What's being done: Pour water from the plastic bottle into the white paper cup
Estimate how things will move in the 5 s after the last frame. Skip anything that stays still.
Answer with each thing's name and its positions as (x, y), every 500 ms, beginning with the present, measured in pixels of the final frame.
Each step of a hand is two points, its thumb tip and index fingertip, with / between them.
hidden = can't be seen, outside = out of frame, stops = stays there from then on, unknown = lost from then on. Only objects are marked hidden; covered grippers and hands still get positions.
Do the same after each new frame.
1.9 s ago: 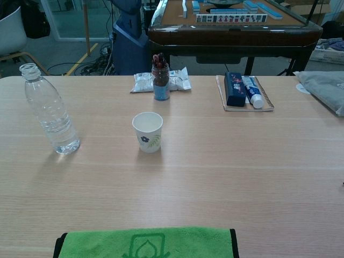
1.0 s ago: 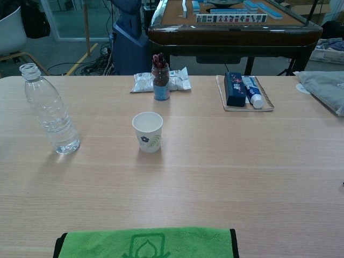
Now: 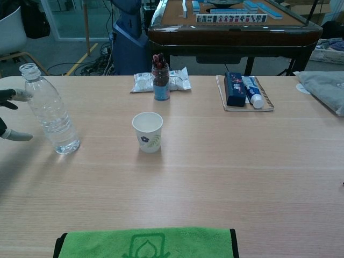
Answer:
clear plastic bottle: (52, 112) (52, 112) (57, 112) (58, 112) (58, 112) (62, 111) (67, 108) (75, 104) (84, 106) stops
five-fingered robot hand: (32, 137)/(32, 96) (54, 136)/(50, 97) (66, 133)/(58, 98) (67, 131)/(61, 105) (72, 130)/(66, 108) (80, 129)/(73, 109) (85, 124)/(77, 108) (90, 124)/(83, 106) (92, 128)/(90, 105) (86, 128)/(89, 105) (79, 126)/(86, 103)

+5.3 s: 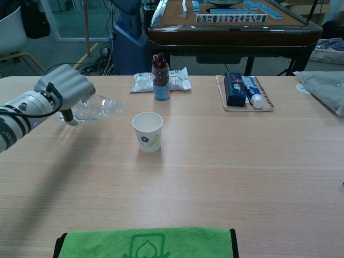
clear plastic bottle: (85, 108) (95, 107) (99, 106) (101, 104) (101, 103) (102, 104) (100, 104) (97, 104) (74, 89) (46, 87) (31, 97)
five-fingered robot hand: (77, 124)/(85, 101) (84, 123)/(94, 100) (86, 120)/(98, 98) (87, 116)/(100, 95) (86, 114)/(100, 94) (87, 116)/(100, 95) (91, 120)/(99, 98) (96, 124)/(95, 102) (86, 109)/(77, 90) (66, 104)/(53, 89) (53, 112)/(39, 100)

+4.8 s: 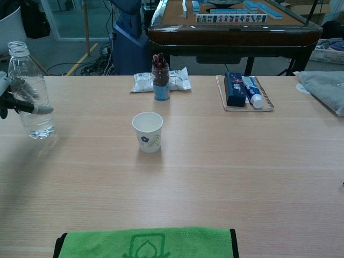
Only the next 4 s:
clear plastic bottle: (31, 93) (31, 103) (28, 107) (21, 109) stops
five-fingered robot hand: (53, 109)/(39, 96) (54, 117)/(40, 106) (48, 123)/(38, 109) (38, 122)/(24, 105) (28, 125)/(14, 96) (7, 134)/(2, 94) outside outside outside

